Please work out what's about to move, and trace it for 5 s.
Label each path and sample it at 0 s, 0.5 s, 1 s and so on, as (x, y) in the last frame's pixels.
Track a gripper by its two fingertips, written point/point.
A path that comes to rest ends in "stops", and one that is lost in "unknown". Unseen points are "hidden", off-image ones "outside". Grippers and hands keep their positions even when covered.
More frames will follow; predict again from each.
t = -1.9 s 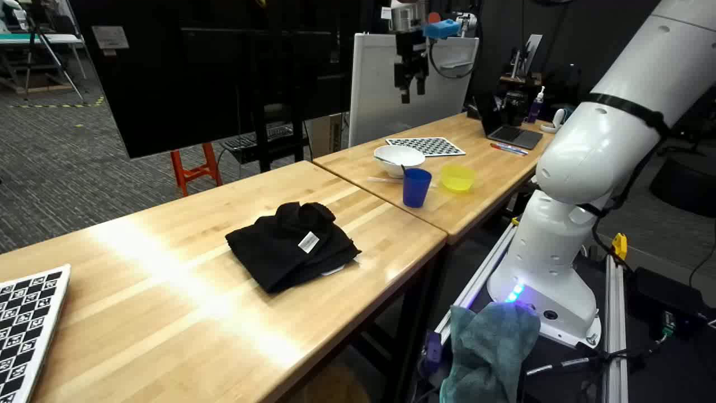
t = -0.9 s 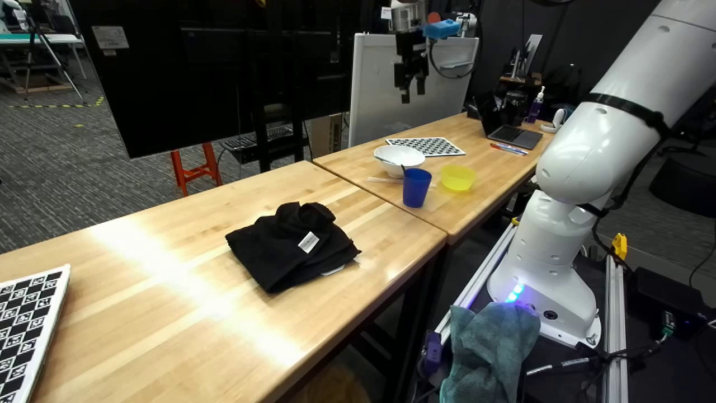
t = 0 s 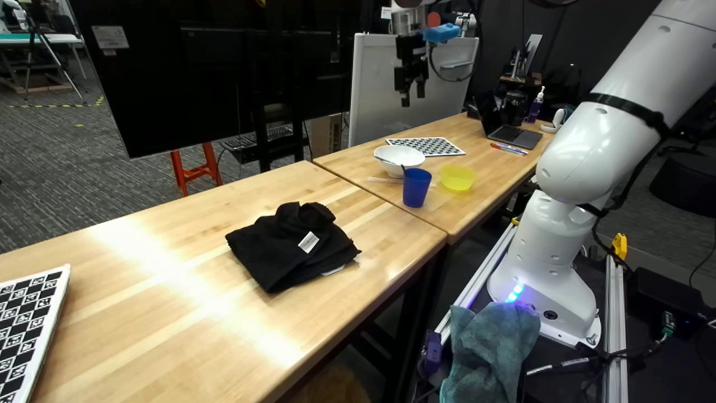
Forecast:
gripper: (420, 98)/(406, 106) (425, 108)/(412, 116) (436, 118)/(424, 125) (444, 127)/(434, 138) (461, 140)/(451, 149) (469, 149)/(461, 159) (464, 161)/(456, 171) (460, 167)/(453, 178) (454, 172)/(449, 183) (450, 180)/(445, 191) (444, 184)/(441, 192)

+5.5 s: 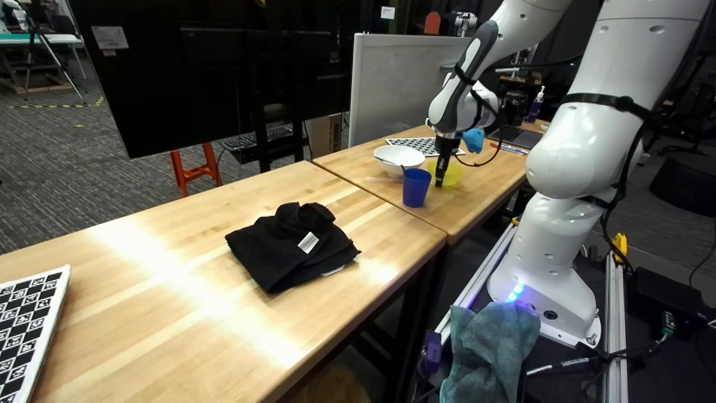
yellow plastic bowl: (445, 174) (455, 170) (464, 166) (458, 129) (445, 94) (401, 85) (374, 92) (356, 110) (342, 137) (335, 161) (335, 177)
gripper: (439, 184)/(438, 186) (443, 181)/(443, 182) (460, 175)/(460, 175) (467, 144)/(466, 144) (439, 105)/(439, 106) (390, 99)/(390, 100) (372, 101)/(371, 102) (352, 119)/(352, 119) (336, 148)/(336, 148) (334, 171)/(334, 172) (336, 188)/(336, 189)

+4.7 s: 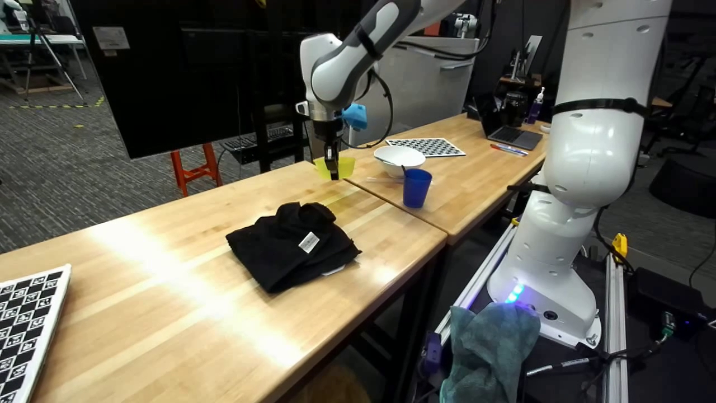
yellow plastic bowl: (335, 168) (336, 181) stops
gripper: (335, 177)/(335, 178) (336, 192)/(336, 193) (337, 192)/(336, 198) (340, 177)/(338, 190) (365, 154)/(362, 169) (398, 140)/(394, 154) (415, 142)/(410, 155) (419, 153)/(412, 166) (419, 165)/(412, 179) (414, 168)/(407, 182) (408, 172)/(403, 186)

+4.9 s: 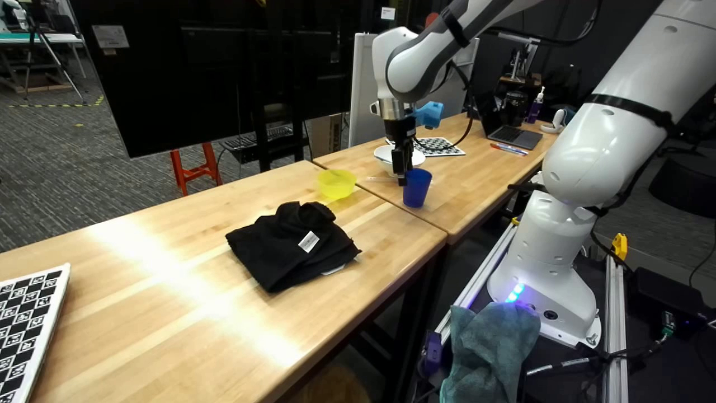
gripper: (408, 171)/(403, 185) (407, 174)/(404, 186) (406, 179)/(405, 183) (405, 181)/(405, 181) (404, 179)/(404, 180) (404, 178)/(403, 179) (404, 172)/(402, 180) (409, 167)/(406, 180) (417, 168)/(413, 180) stops

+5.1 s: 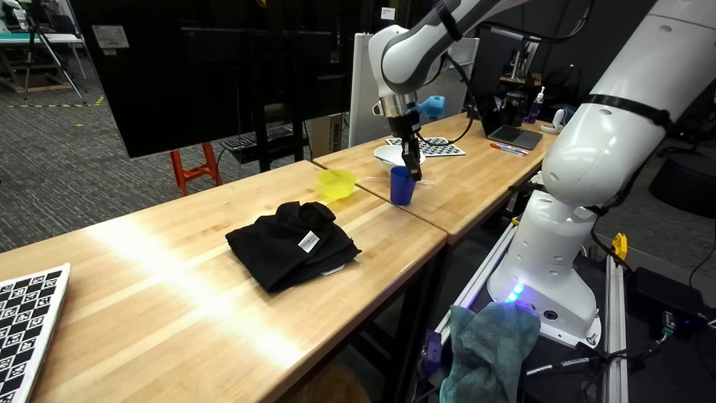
blue plastic cup: (403, 186) (403, 186) (403, 186) (403, 186) (403, 186) (394, 187) (387, 189) stops
black plastic fork: (404, 182) (404, 182) (404, 182) (404, 182) (404, 182) (398, 184) (393, 184) (393, 178) (399, 166) (425, 153) (450, 140)
gripper: (418, 178)/(417, 180) (417, 178)/(417, 180) (416, 173)/(414, 181) (412, 166)/(409, 179) (410, 173)/(409, 179) (408, 174)/(408, 176) (407, 174)/(407, 174) (408, 170)/(408, 170) (415, 152)/(415, 153) (426, 128)/(426, 129) (457, 118)/(457, 119)

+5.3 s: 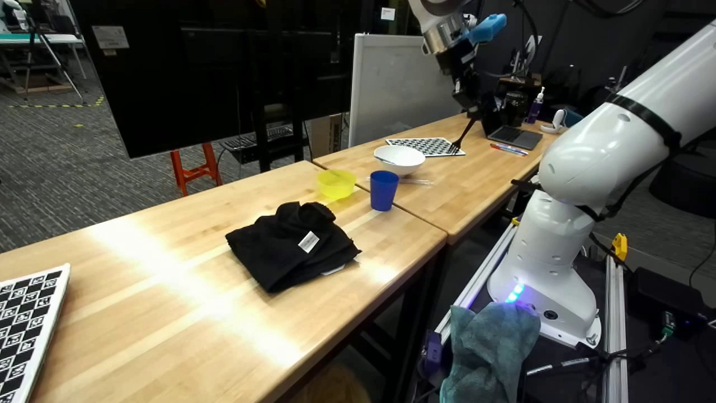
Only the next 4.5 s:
black plastic fork: (463, 133) (477, 143) (474, 157) (464, 170) (459, 179) (456, 179) (450, 191) stops
gripper: (478, 118)/(478, 119) (496, 124)/(495, 125) (485, 140)/(484, 141) (473, 155)/(472, 156) (468, 164)/(467, 165) (463, 168)/(462, 169) (458, 165)/(455, 172) (454, 158)/(447, 173) (441, 153)/(433, 168) (414, 148)/(405, 162)

